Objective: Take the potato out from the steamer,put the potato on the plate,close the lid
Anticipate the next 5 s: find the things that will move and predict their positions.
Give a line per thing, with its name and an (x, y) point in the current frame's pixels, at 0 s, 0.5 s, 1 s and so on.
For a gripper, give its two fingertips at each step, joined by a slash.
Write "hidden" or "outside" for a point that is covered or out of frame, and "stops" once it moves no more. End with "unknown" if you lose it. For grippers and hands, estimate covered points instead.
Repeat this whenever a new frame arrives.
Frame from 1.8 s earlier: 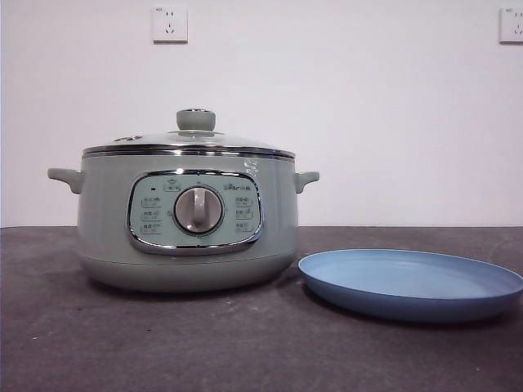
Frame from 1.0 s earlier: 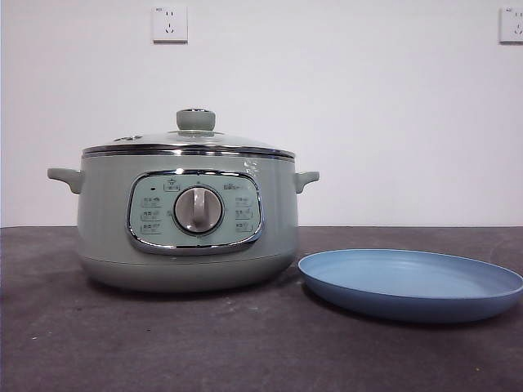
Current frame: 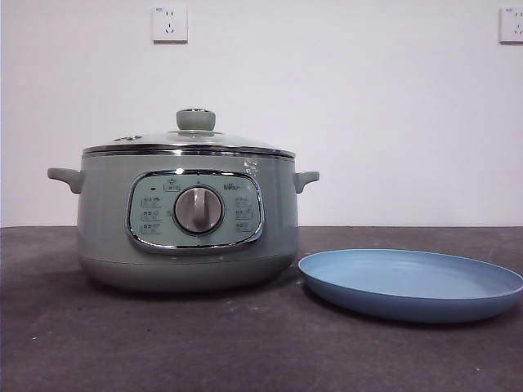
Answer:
glass lid with knob: (189, 139) (189, 139) (189, 139) (189, 139) (189, 139) (189, 139) (189, 139) (189, 139) (187, 135) (160, 81) (89, 12)
left gripper: outside outside outside (60, 4)/(96, 0) (128, 65)/(171, 37) (174, 120)/(218, 101) (182, 132)/(226, 124) (188, 130)/(216, 125) (184, 125)/(214, 120) (157, 63)/(188, 55) outside
right gripper: outside outside outside outside outside outside outside outside outside (441, 0)/(485, 11) (343, 0)/(395, 36)

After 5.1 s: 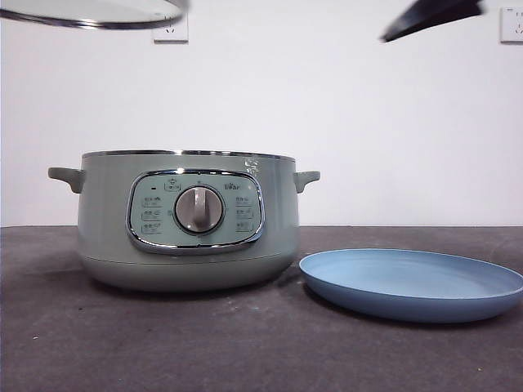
glass lid with knob: (80, 3) hidden hidden hidden hidden (96, 3) (109, 9) (139, 48) (171, 106) (188, 134) (189, 137)
orange-brown potato: hidden hidden hidden hidden (365, 4) (392, 100) (411, 231) (407, 266) stops
left gripper: outside outside outside outside outside outside outside outside (166, 89)/(199, 83) (185, 123)/(216, 119) (186, 128)/(216, 124)
right gripper: (328, 0)/(382, 39) (205, 53)/(268, 86) (159, 164)/(218, 173) (162, 208)/(214, 212) (279, 70)/(324, 71) (360, 100)/(407, 93) (376, 233)/(429, 224) (368, 225)/(430, 228) (375, 117)/(449, 138) (399, 28)/(474, 61) (405, 22)/(480, 56)

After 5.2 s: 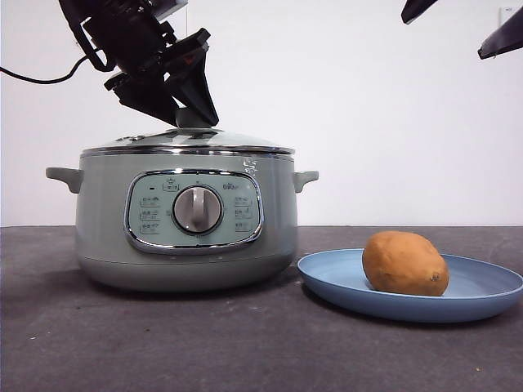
left gripper: (186, 128)/(216, 124) (180, 111)/(223, 100) outside outside outside outside outside outside outside outside outside
right gripper: (405, 22)/(480, 56) (406, 24)/(480, 58) (401, 1)/(467, 40) (412, 0)/(476, 2) outside outside outside outside outside outside outside

